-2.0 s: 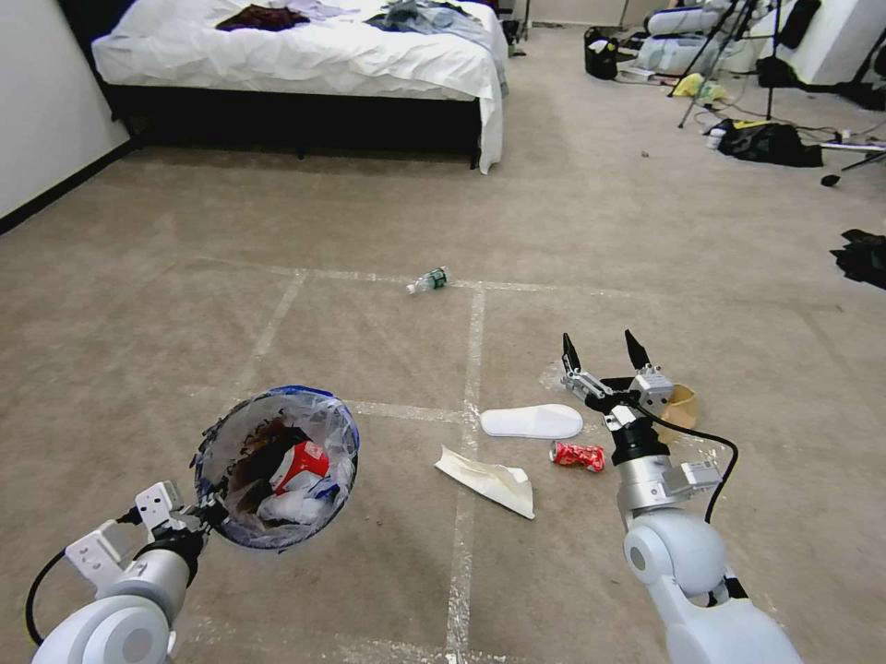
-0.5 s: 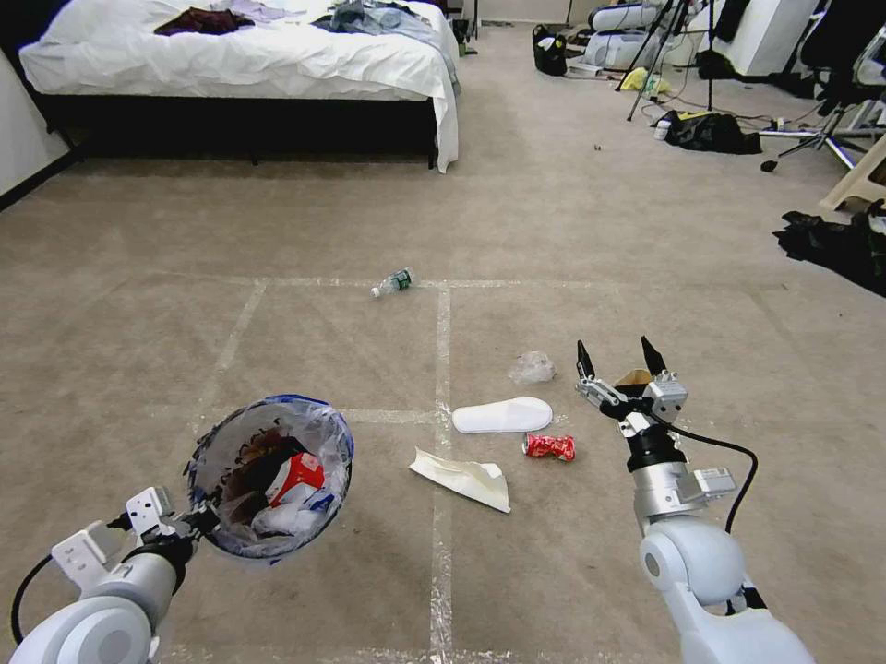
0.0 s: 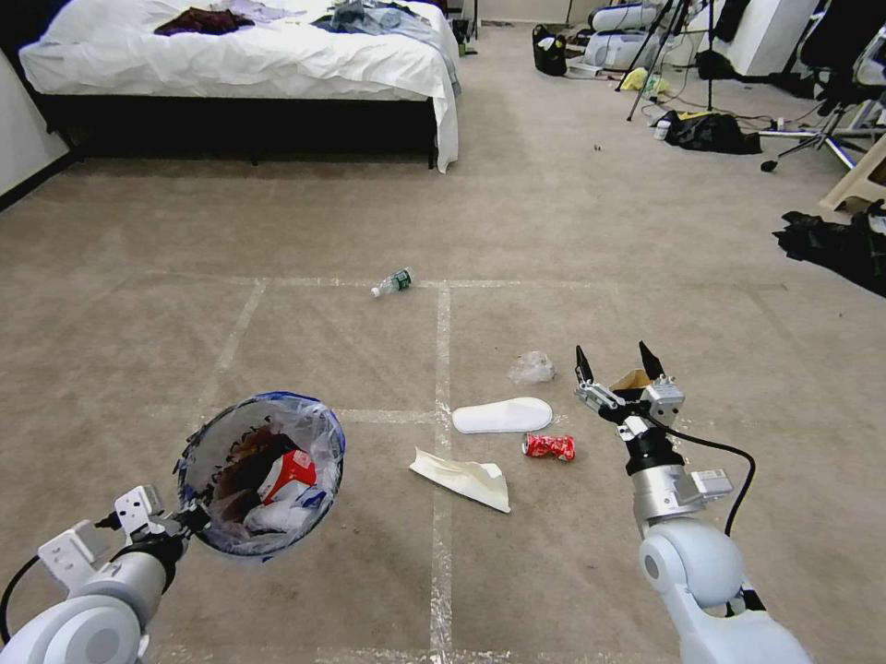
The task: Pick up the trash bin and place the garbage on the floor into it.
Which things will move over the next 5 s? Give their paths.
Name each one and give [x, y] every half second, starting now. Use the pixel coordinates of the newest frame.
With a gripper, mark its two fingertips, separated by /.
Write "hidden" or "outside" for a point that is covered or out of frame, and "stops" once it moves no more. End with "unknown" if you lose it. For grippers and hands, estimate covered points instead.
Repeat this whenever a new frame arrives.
cream paper sheet: [464, 479] [465, 492] [466, 504] [467, 508] [467, 508] [467, 508] [467, 508] [467, 508] [466, 492] [464, 465] [463, 438]
crushed red can: [548, 447] [551, 458] [553, 469] stops
white slipper: [503, 416] [503, 426] [504, 435] stops
robot's right gripper: [644, 345]/[581, 348] [644, 346]/[581, 348] [647, 346]/[584, 349] [640, 348]/[579, 351] [582, 416]/[531, 425] [549, 487]/[514, 506] [523, 481]/[488, 504] [498, 488]/[464, 511] [487, 497]/[460, 515] [484, 509]/[476, 514] [491, 478]/[491, 478]

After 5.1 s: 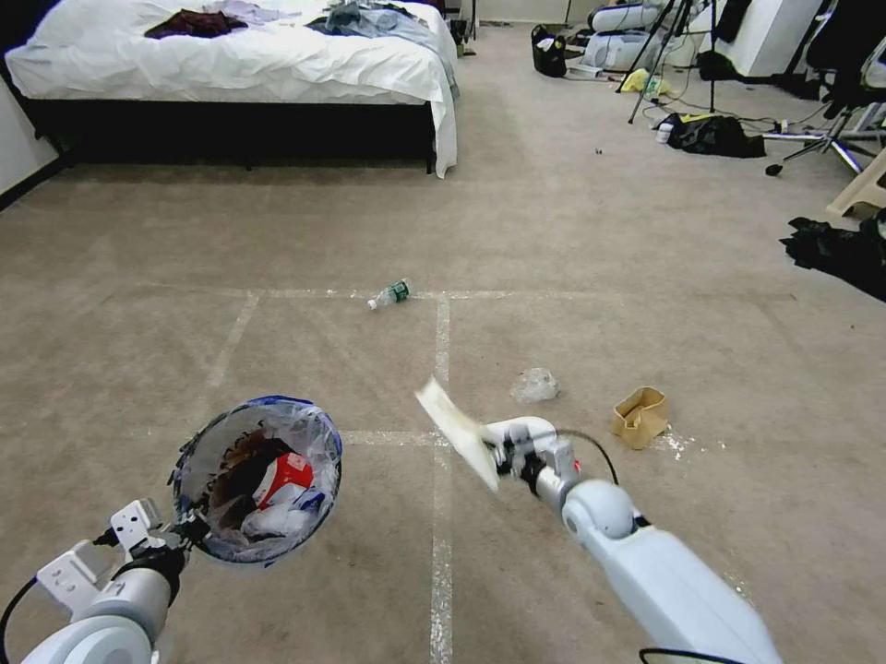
trash bin with plastic liner: [257, 481] [264, 481] [264, 478] [264, 476] [263, 477] [264, 477] [264, 477] [270, 479] [278, 482] stops
cream paper sheet: [462, 433] [369, 329] [256, 372] [201, 410] [232, 460] [243, 470] [244, 470] [251, 471] [261, 473] stops
crushed red can: [554, 472] [554, 472] [554, 472] [554, 472] [554, 472] [554, 472] hidden [554, 472] [550, 471] [537, 467] [530, 465]
white slipper: [505, 437] [505, 437] [505, 437] [505, 437] [505, 437] [505, 437] [505, 437] [505, 437] [502, 437] [488, 436] [480, 435]
robot's left gripper: [205, 502]/[205, 502] [213, 501]/[213, 501] [212, 497]/[212, 497] [210, 496]/[211, 496] [212, 498]/[212, 498] [212, 499]/[212, 498] [211, 498]/[211, 498] [217, 497]/[217, 497] [226, 497]/[226, 496] stops
robot's right gripper: [489, 454]/[489, 454] [399, 319]/[399, 319] [274, 354]/[274, 355] [262, 420]/[262, 420] [276, 425]/[268, 436] [292, 401]/[263, 443] [332, 310]/[288, 350] [527, 255]/[478, 270] [635, 321]/[574, 330] [648, 356]/[585, 361] [637, 359]/[575, 364]

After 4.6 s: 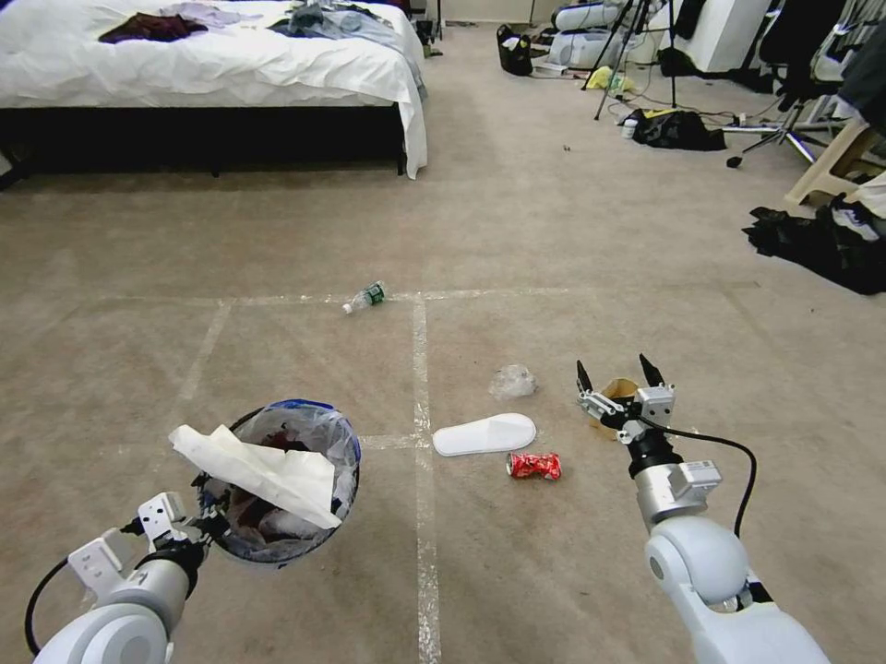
cream paper sheet: [260, 474] [259, 476] [257, 477] [256, 477] [256, 477] [256, 477] [254, 474] [252, 473] [250, 476] [247, 479] [243, 480]
crushed red can: [534, 466] [529, 464] [523, 463] [521, 467] [528, 510] [531, 526] stops
white slipper: [485, 436] [479, 435] [474, 435] [470, 439] [474, 475] [476, 490] stops
robot's left gripper: [227, 499]/[227, 498] [223, 502]/[223, 502] [223, 503]/[223, 503] [221, 502]/[222, 502] [221, 503]/[221, 502] [222, 503]/[222, 502] [221, 501]/[221, 501] [221, 498]/[221, 498] [219, 506]/[219, 506] [214, 506]/[214, 505] [209, 509]/[209, 509]
robot's right gripper: [644, 358]/[582, 363] [636, 361]/[574, 366] [636, 363]/[575, 369] [633, 367]/[572, 372] [635, 367]/[574, 372] [620, 377]/[561, 384] [599, 474]/[553, 502] [611, 509]/[582, 550] [592, 502]/[567, 538] [559, 499]/[540, 539] [544, 491]/[528, 529]

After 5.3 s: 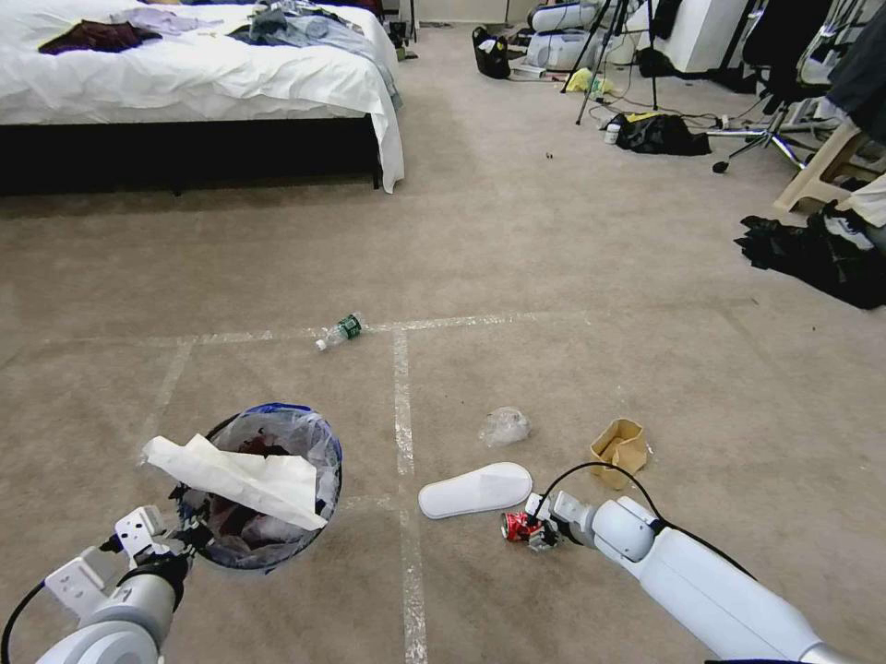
crushed red can: [530, 527] [532, 522] [534, 516] [537, 502] [461, 368] [318, 350] [270, 410] [254, 455] [249, 461] [261, 463] [273, 469]
robot's right gripper: [536, 498]/[521, 534] [532, 516]/[526, 531] [532, 524]/[532, 524] [534, 513]/[534, 513] [484, 388]/[484, 388] [325, 333]/[324, 333] [241, 426]/[240, 426] [264, 459]/[264, 459] [254, 458]/[254, 458] [262, 464]/[262, 465] [271, 457]/[265, 462]

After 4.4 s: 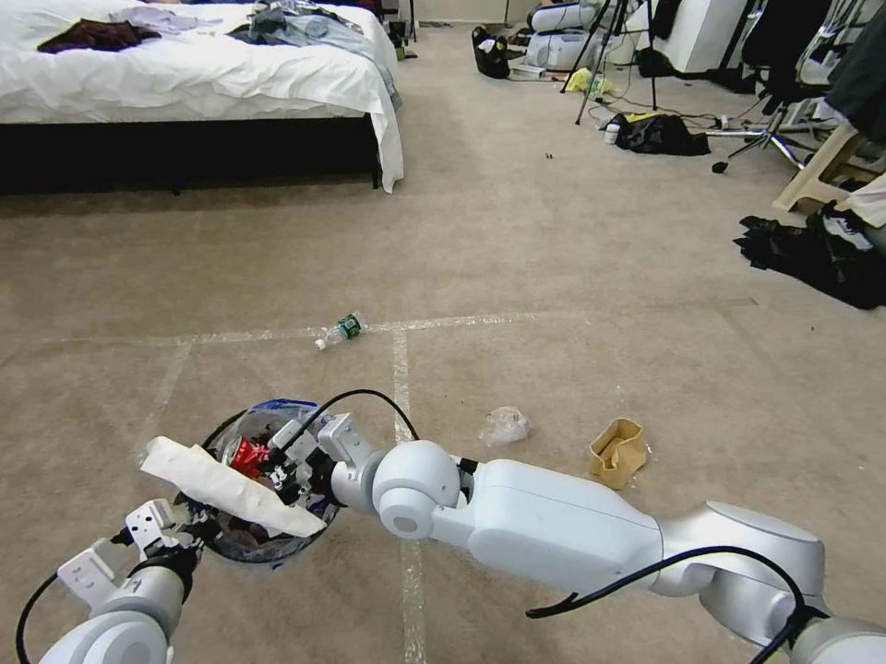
crushed red can: [259, 462] [271, 468] [283, 473] [295, 479] [298, 477] [299, 481] [295, 483] [292, 485] stops
robot's right gripper: [262, 462]/[262, 462] [267, 463]/[267, 464] [278, 434]/[249, 460] [331, 333]/[275, 368] [497, 381]/[460, 422] [570, 450]/[546, 492] [543, 450]/[530, 488] [530, 456]/[519, 488] [494, 459]/[483, 489] [488, 467]/[476, 494] [497, 470]/[487, 491]

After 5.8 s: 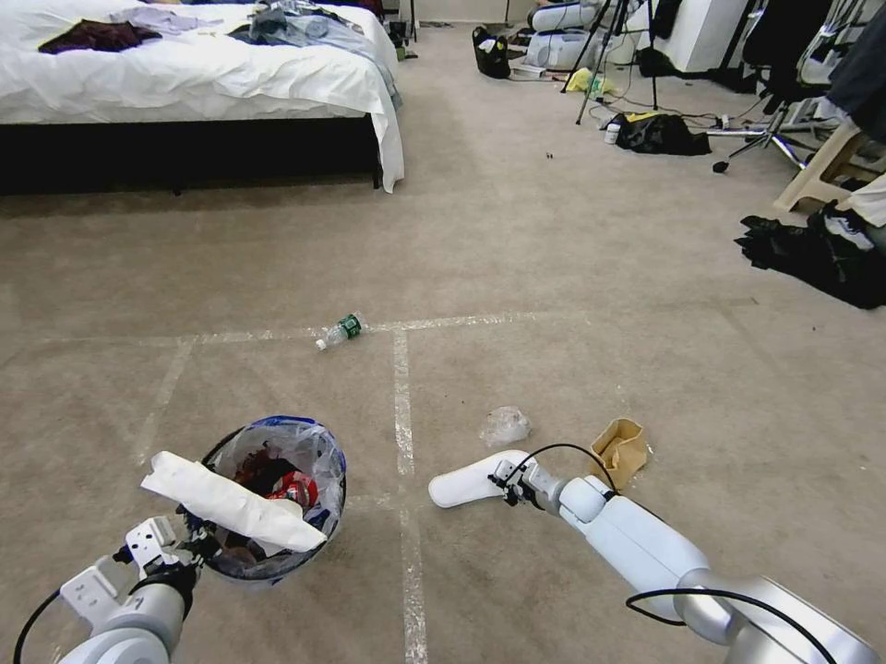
white slipper: [483, 479] [486, 459] [440, 403] [349, 369] [231, 391] [205, 456] [204, 478] [210, 492] [228, 496] stops
robot's right gripper: [491, 477]/[491, 477] [497, 454]/[497, 455] [462, 401]/[462, 401] [382, 354]/[382, 354] [278, 373]/[278, 373] [258, 441]/[258, 442] [249, 460]/[249, 461] [254, 474]/[254, 474] [264, 476]/[264, 476] [268, 476]/[268, 476] [279, 461]/[267, 472]

